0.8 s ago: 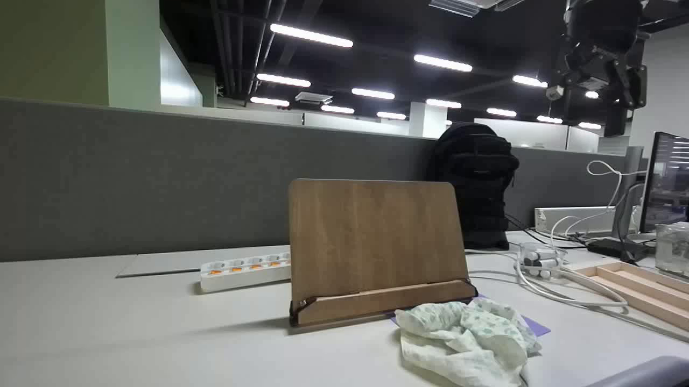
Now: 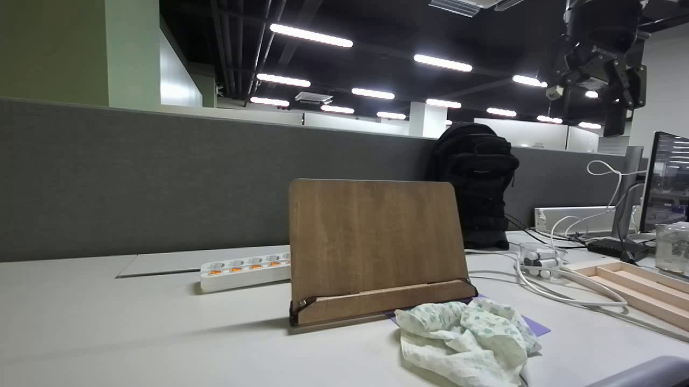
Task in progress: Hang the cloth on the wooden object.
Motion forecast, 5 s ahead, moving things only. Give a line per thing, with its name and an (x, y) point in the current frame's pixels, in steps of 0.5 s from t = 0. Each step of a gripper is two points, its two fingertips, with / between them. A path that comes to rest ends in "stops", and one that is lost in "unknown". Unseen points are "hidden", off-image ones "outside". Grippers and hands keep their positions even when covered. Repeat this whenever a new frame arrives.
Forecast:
gripper: (610, 135)/(560, 118) (587, 161)/(536, 150) (542, 219)/(493, 217) (535, 267)/(485, 270) (550, 296)/(497, 300) (541, 306)/(492, 315) (538, 325)/(495, 343) (531, 310)/(500, 336) (537, 341)/(509, 369) (520, 359)/(505, 371) (482, 341)/(482, 342)

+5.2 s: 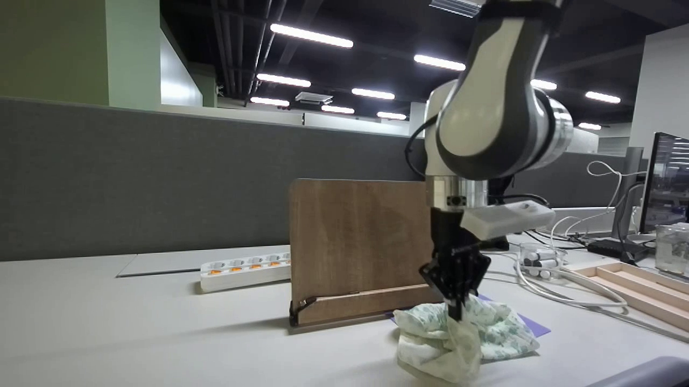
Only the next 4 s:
white cloth with green pattern: (462, 336) (415, 274) (401, 251) (389, 231) (386, 231) (386, 231) (381, 212) (383, 216) (384, 225)
gripper: (457, 316)/(456, 317) (404, 213)/(404, 213) (385, 166)/(385, 166) (376, 157)/(376, 157) (370, 159)/(370, 159) (370, 159)/(370, 159) (365, 145)/(365, 145) (375, 147)/(374, 147) (390, 156)/(370, 156)

